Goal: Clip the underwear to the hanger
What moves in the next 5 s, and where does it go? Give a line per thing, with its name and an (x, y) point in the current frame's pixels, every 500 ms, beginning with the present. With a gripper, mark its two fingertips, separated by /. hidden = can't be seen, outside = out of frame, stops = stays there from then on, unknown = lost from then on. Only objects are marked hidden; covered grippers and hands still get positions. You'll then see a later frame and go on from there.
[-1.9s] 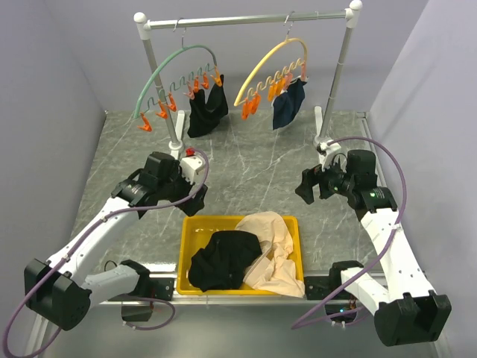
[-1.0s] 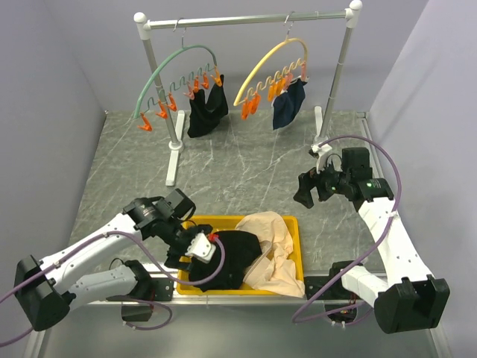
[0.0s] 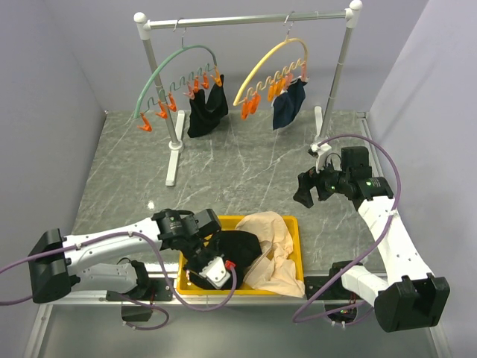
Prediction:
black underwear: (224, 260) (231, 235) (233, 190) (244, 173) (246, 220) (246, 222) (246, 222) (249, 212) (254, 206) stops
robot's left gripper: (212, 280)/(211, 281) (222, 234)/(222, 234) (234, 149)/(234, 149) (241, 157)/(241, 157) (243, 237)/(230, 257) (215, 185)/(223, 209) (204, 189)/(220, 200) (201, 185)/(216, 196) (206, 178)/(219, 194) (217, 202)/(222, 226) (223, 220)/(223, 242)
robot's right gripper: (294, 197)/(311, 184) (293, 193)/(309, 180) (291, 189)/(308, 177) (292, 180)/(310, 170) (290, 171)/(304, 165) (277, 175)/(284, 174) (262, 195)/(271, 194) (266, 178)/(266, 178) (274, 165)/(274, 165) stops

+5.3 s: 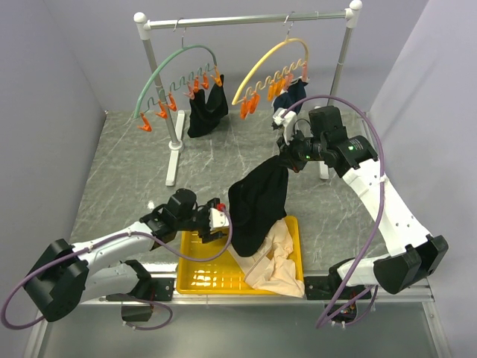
black underwear: (257, 204) (258, 206) (265, 175) (266, 166) (262, 181) stops
navy underwear with white trim: (288, 104) (288, 104) (288, 104) (288, 104) (288, 104) (288, 104) (288, 104) (287, 103) (284, 102) (279, 100) (275, 99)
robot's left gripper: (225, 214)/(227, 234) (230, 218)/(231, 221) (216, 172)/(216, 172) (211, 158)/(211, 158) (213, 170)/(213, 170) (217, 168)/(217, 168) (208, 162)/(217, 168) (210, 161)/(221, 166) (212, 164)/(223, 169) (217, 157)/(226, 163) (220, 160)/(228, 168)
robot's right gripper: (277, 162)/(277, 162) (277, 162)/(277, 162) (307, 148)/(307, 148) (308, 143)/(308, 143) (300, 155)/(300, 155) (291, 152)/(292, 152) (289, 146)/(297, 145) (282, 149)/(289, 147) (279, 147)/(286, 145) (276, 150)/(282, 147) (279, 151)/(279, 150)

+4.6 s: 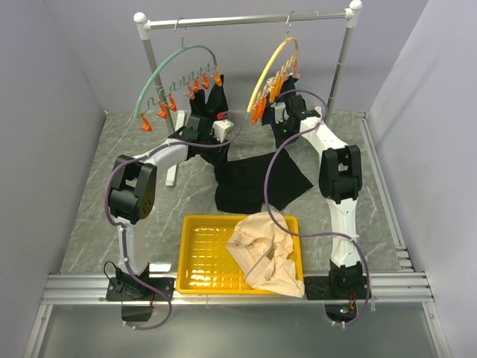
yellow clip hanger: (274, 76) (279, 77) (283, 78) stops
navy underwear with white trim: (278, 100) (274, 99) (269, 98) (266, 99) (262, 101) (261, 101) (265, 99) (269, 99) stops
robot's left gripper: (219, 156)/(227, 163) (220, 161)/(227, 169) (218, 168)/(218, 168) (214, 165)/(214, 165) stops
robot's right gripper: (277, 148)/(281, 146) (279, 151)/(279, 151) (280, 151)/(280, 151) (277, 153)/(282, 151) (276, 153)/(283, 151) (277, 156)/(280, 155) (280, 156)/(280, 156) (280, 152)/(286, 150) (277, 159)/(282, 157) (281, 159)/(281, 159) (283, 160)/(290, 158)

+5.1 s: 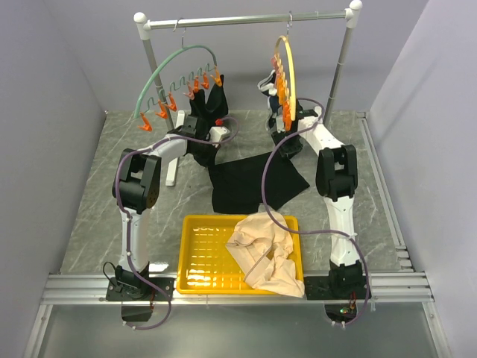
robot's left gripper: (214, 166)/(214, 166) (214, 166)/(214, 166) (214, 163)/(216, 164) (211, 159)/(219, 166) (206, 153)/(220, 166) (199, 150)/(214, 159) (193, 161)/(208, 169) (181, 163)/(197, 173) (193, 169)/(205, 181) (210, 183)/(218, 200) (227, 126)/(238, 148)
robot's right gripper: (281, 161)/(289, 159) (284, 159)/(284, 159) (295, 166)/(295, 166) (284, 163)/(295, 161) (282, 157)/(294, 156) (286, 159)/(293, 158) (274, 149)/(275, 149) (280, 155)/(280, 155) (270, 148)/(280, 146) (277, 167)/(288, 166) (300, 134)/(317, 130)

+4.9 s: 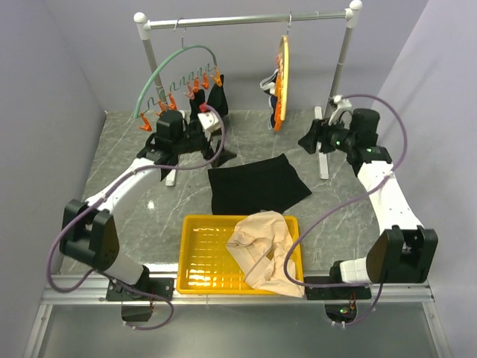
navy underwear with white trim: (273, 99) (273, 99) (274, 99) (275, 99) (276, 100) (275, 100) (277, 102) (277, 102) (278, 101) (281, 96) (300, 100)
robot's left gripper: (225, 132)/(236, 154) (242, 99)/(252, 121) (256, 94)/(264, 110) (272, 98)/(283, 109) (275, 89)/(282, 94) (280, 93)/(283, 95) (280, 95)/(283, 98) (280, 95)/(282, 98) (279, 95)/(282, 98) (278, 94)/(280, 97) (273, 100)/(279, 108)
robot's right gripper: (299, 141)/(314, 138) (306, 101)/(325, 96) (293, 97)/(309, 94) (291, 94)/(308, 92) (293, 90)/(310, 88) (287, 93)/(298, 92) (280, 89)/(290, 89) (274, 91)/(282, 90) (272, 91)/(279, 92) (274, 90)/(277, 91) (276, 88)/(277, 88)

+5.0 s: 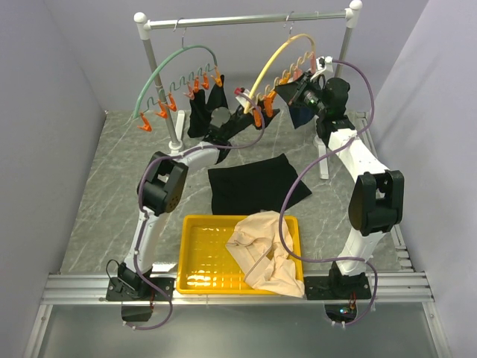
black underwear: (257, 186) (257, 186) (257, 186) (257, 186) (257, 187) (252, 189) (243, 192) stops
navy underwear with white trim: (302, 100) (296, 95) (291, 98) (285, 99) stops
robot's left gripper: (271, 102)/(278, 109) (248, 123)/(256, 130) (257, 140)/(269, 145) (258, 158)/(271, 167) (261, 162)/(270, 171) (263, 167)/(263, 167) (250, 168)/(253, 178) (251, 153)/(260, 167) (245, 167)/(258, 179) (245, 167)/(260, 177) (242, 165)/(258, 172)

